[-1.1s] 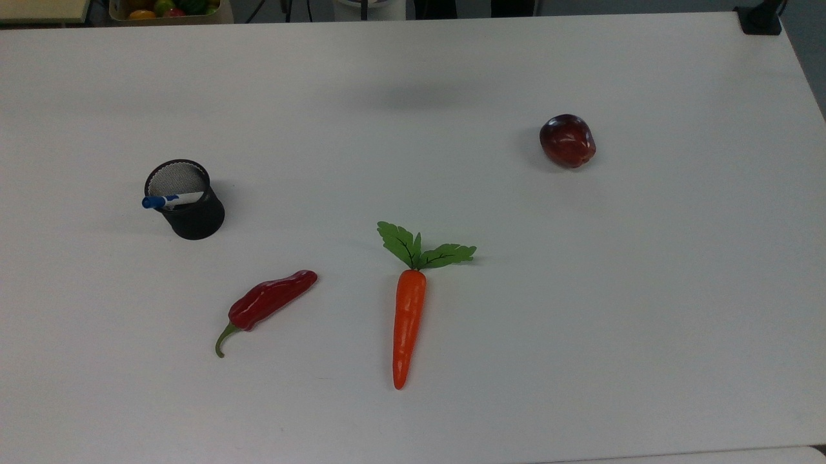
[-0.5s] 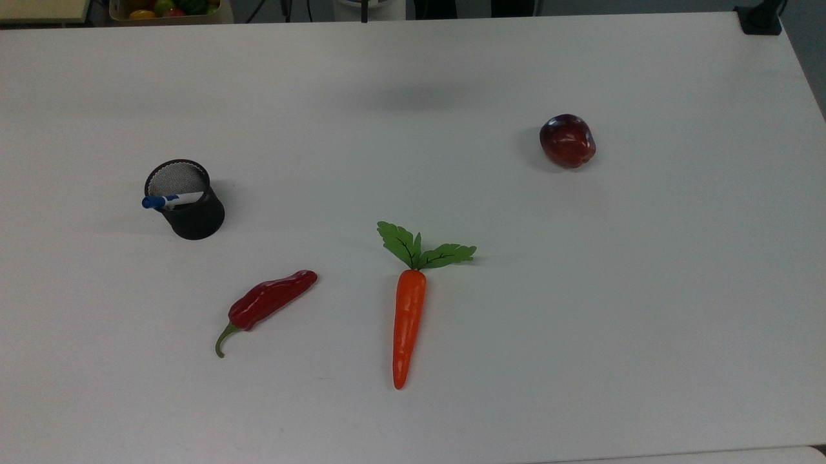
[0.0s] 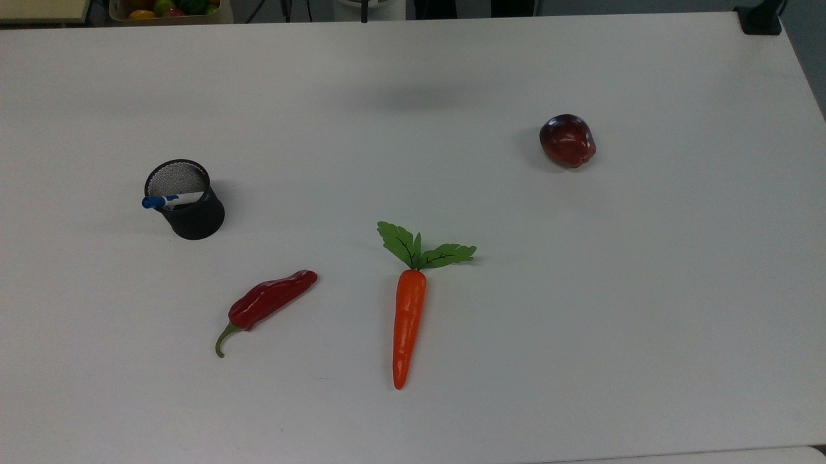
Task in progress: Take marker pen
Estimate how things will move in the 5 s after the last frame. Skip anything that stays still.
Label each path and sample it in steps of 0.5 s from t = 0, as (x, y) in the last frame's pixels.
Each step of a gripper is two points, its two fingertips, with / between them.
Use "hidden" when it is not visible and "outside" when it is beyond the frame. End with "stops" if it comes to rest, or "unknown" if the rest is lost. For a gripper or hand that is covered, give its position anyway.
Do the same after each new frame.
white marker with blue cap: (177, 198) (177, 198) (177, 198) (177, 198) (177, 198) (177, 198) (177, 199) (168, 200) (148, 187) (177, 163) (237, 141)
black mesh pen cup: (185, 200) (185, 200) (185, 200) (185, 200) (185, 200) (185, 200) (184, 200) (168, 197) stops
gripper: (291, 12)/(362, 18) (280, 12)/(351, 17) (198, 15)/(269, 21) (129, 75)/(196, 88) (117, 142)/(179, 155) (129, 186)/(171, 195) (142, 205)/(163, 210) (146, 208)/(157, 211) (129, 196)/(141, 199) (91, 141)/(104, 145) (196, 143)/(209, 146)

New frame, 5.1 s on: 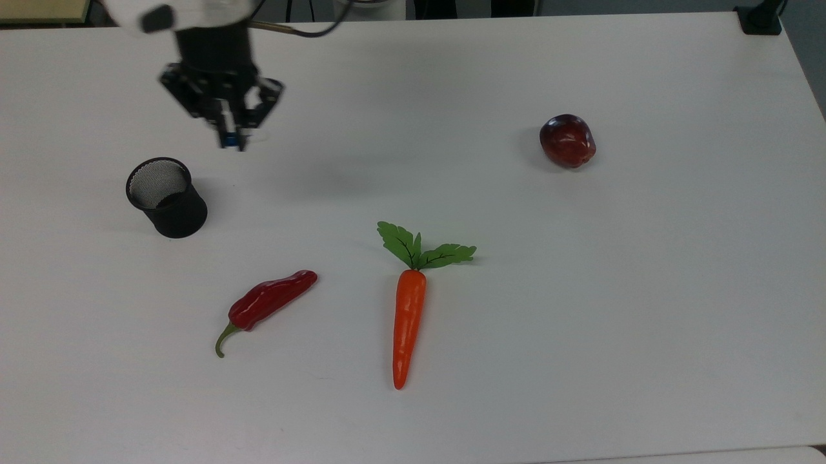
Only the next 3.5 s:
white marker with blue cap: (248, 137) (357, 117) (396, 129) (398, 146) (403, 160) stops
gripper: (225, 144)/(238, 146) (357, 132)/(369, 132) (392, 150)/(403, 150) (393, 170)/(403, 170) (378, 170)/(413, 171) (366, 164)/(425, 165) (347, 80)/(412, 82) (288, 10)/(359, 15)

